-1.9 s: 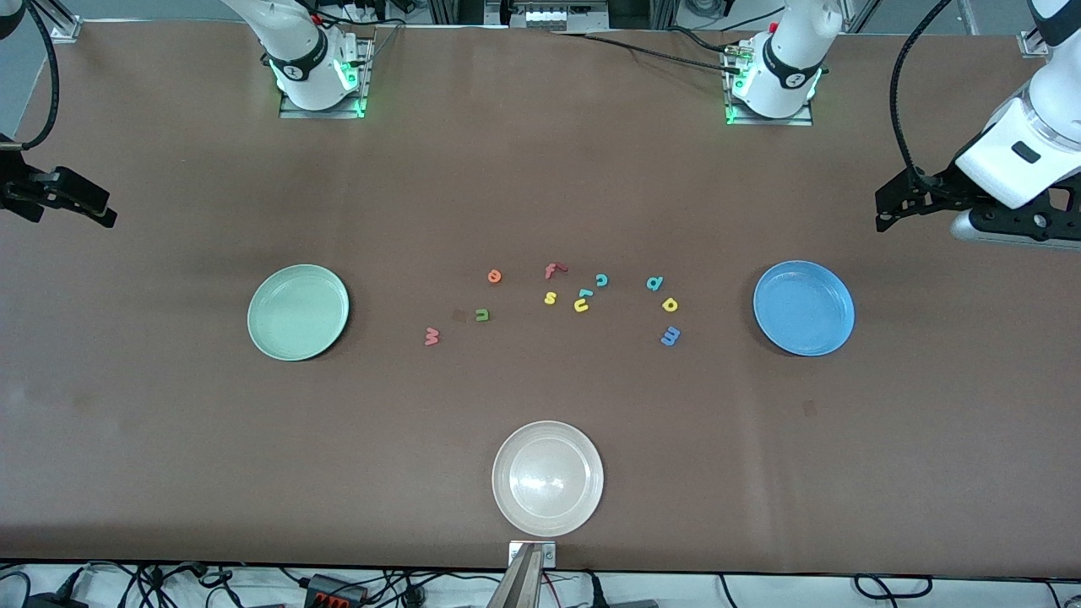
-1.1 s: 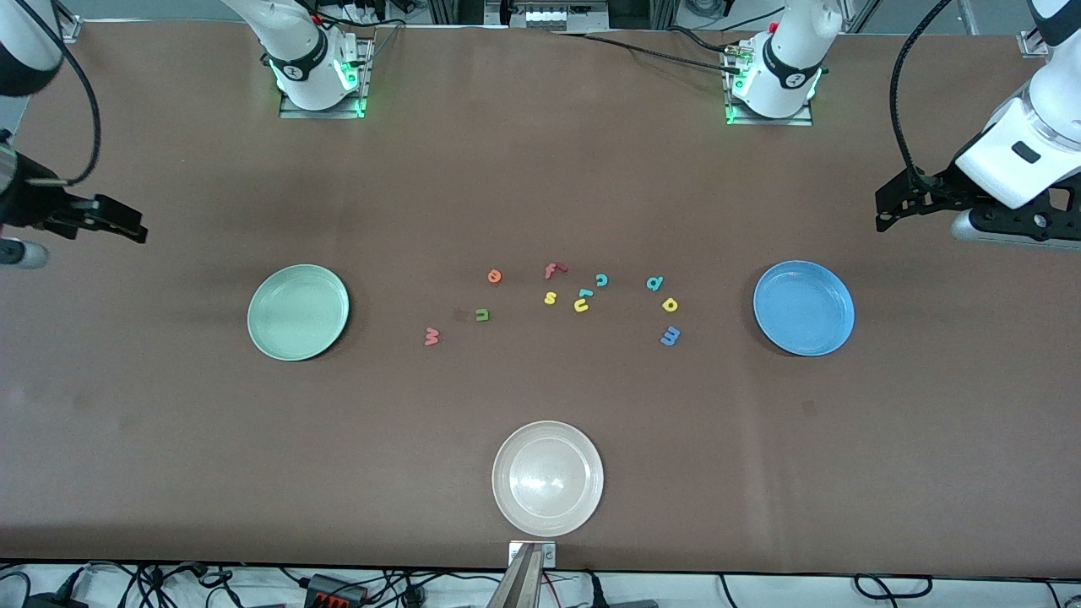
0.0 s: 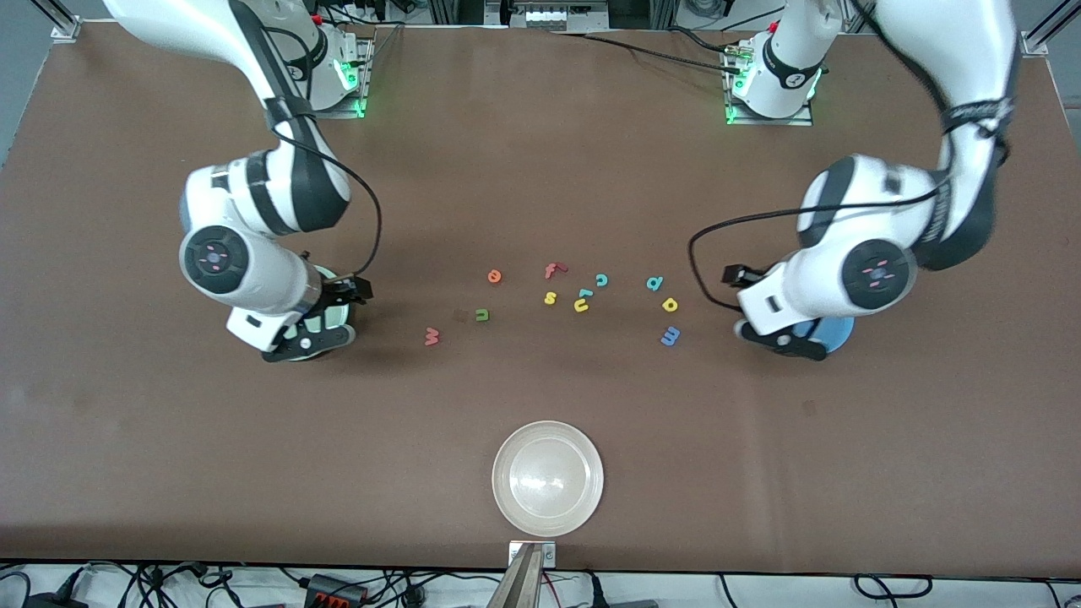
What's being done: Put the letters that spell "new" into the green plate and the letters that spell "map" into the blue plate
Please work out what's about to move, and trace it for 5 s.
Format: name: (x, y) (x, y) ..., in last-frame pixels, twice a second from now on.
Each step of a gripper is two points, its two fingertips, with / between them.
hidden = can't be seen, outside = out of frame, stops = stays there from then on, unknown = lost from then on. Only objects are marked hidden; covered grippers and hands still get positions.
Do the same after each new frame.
red letter w: (432, 336) (432, 336) (432, 336) hidden hidden hidden hidden hidden hidden (311, 306) hidden
blue letter m: (671, 336) hidden hidden hidden hidden hidden hidden hidden hidden (774, 314) (774, 314)
robot's left gripper: (733, 283)/(783, 298) (672, 323)/(712, 348) (660, 326)/(697, 350) (666, 334)/(683, 345) (676, 335)/(686, 343) (757, 313)/(769, 320) (771, 305)/(783, 310) (757, 300)/(792, 317) (699, 296)/(743, 304) (666, 313)/(709, 312) (653, 303)/(686, 302)
robot's right gripper: (312, 314)/(361, 301) (379, 325)/(424, 313) (390, 335)/(423, 328) (407, 344)/(438, 340) (415, 343)/(442, 340) (425, 343)/(439, 342) (405, 345)/(418, 344) (321, 330)/(334, 330) (297, 307)/(309, 307) (294, 313)/(317, 313) (326, 323)/(374, 320)

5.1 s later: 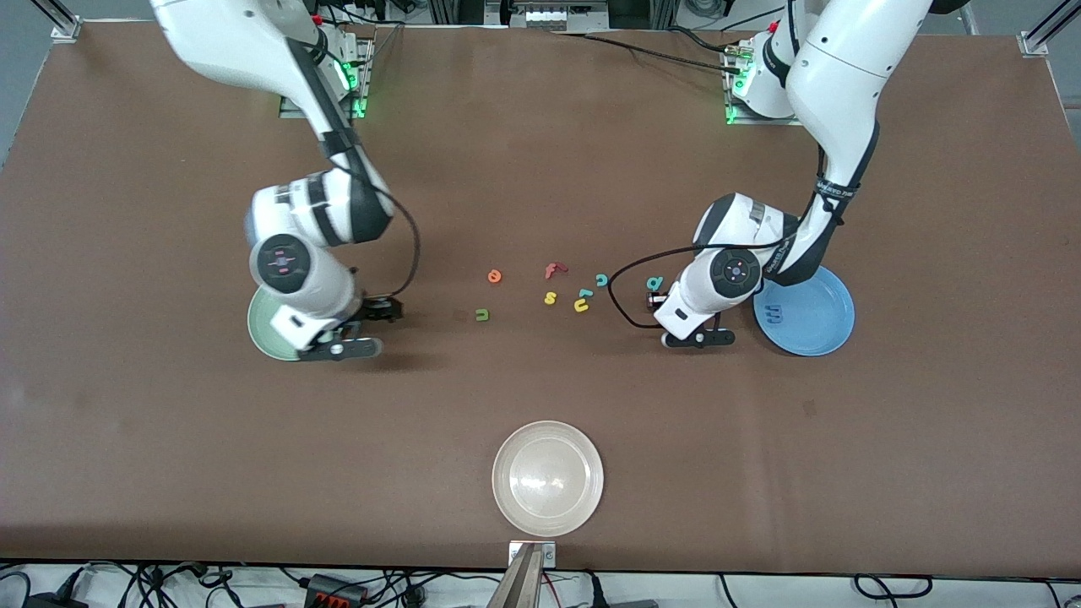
robot's left gripper: (656, 305)/(685, 304) (667, 309)/(681, 308) (673, 308)/(687, 307) (779, 318)/(794, 319) (792, 302)/(808, 303) (757, 293)/(800, 300) (681, 273)/(723, 290) (642, 272)/(682, 288) (646, 278)/(674, 290) (660, 287)/(672, 291) (742, 298)/(755, 304)
robot's right gripper: (339, 322)/(386, 319) (427, 323)/(462, 318) (460, 321)/(491, 316) (466, 320)/(494, 317) (472, 318)/(494, 316) (477, 318)/(489, 317) (382, 325)/(395, 325) (323, 310)/(336, 310) (323, 303)/(337, 304) (341, 302)/(385, 301) (435, 284)/(477, 286)

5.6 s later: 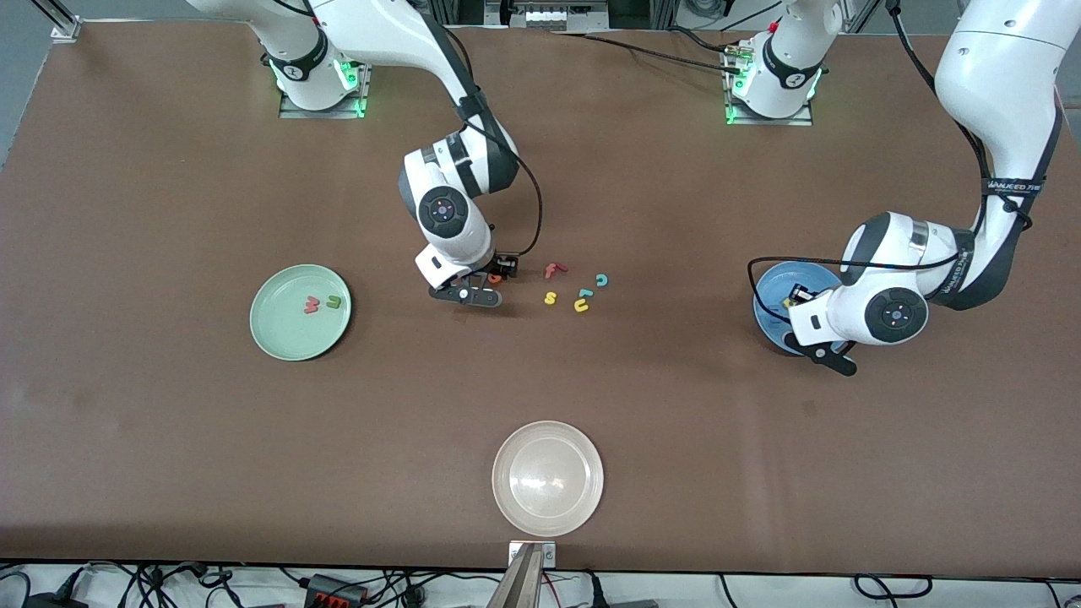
orange letter e: (495, 275) (495, 275) (495, 275) hidden hidden hidden hidden hidden hidden (284, 317) (284, 317)
robot's left gripper: (802, 300)/(827, 312) (817, 293)/(866, 314) (854, 282)/(918, 304) (874, 269)/(940, 276) (903, 249)/(971, 249) (873, 236)/(940, 238) stops
robot's right gripper: (471, 271)/(503, 275) (479, 272)/(504, 276) (486, 275)/(499, 277) (393, 310)/(407, 311) (296, 319)/(310, 319) (284, 312)/(297, 312) (265, 313)/(289, 313) (249, 318)/(295, 318) (237, 328)/(284, 329) (232, 339)/(280, 340) (199, 342)/(255, 342)

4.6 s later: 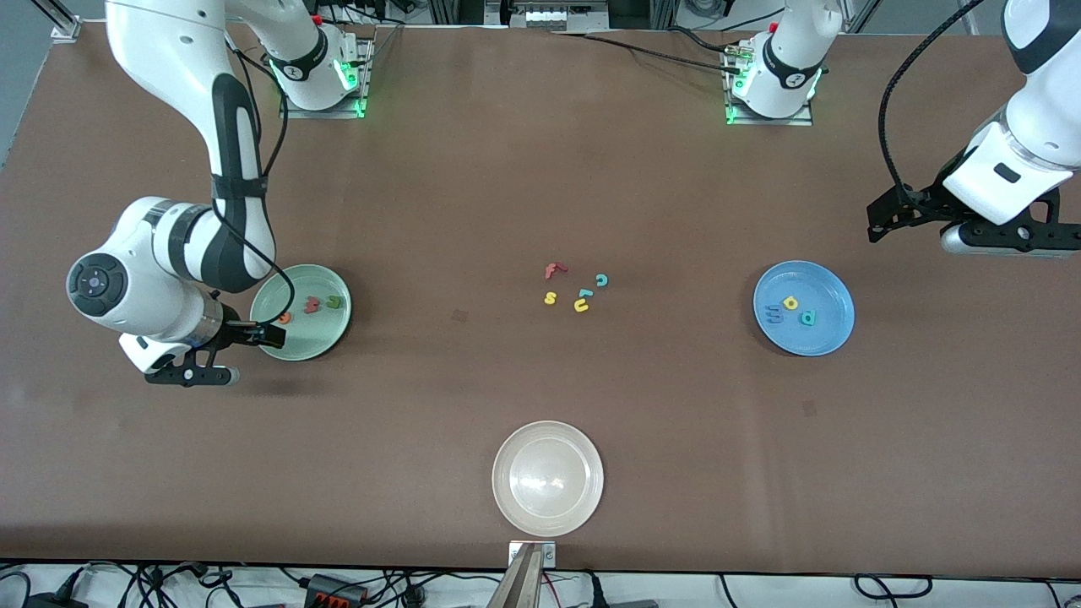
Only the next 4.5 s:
robot's right gripper: (230, 342)/(278, 343) (173, 335)/(232, 335) (36, 284)/(104, 290) outside/(55, 249) outside/(73, 249) (3, 244)/(76, 248) (1, 241)/(74, 246) (8, 234)/(79, 239) (10, 227)/(80, 233) (12, 223)/(82, 228)

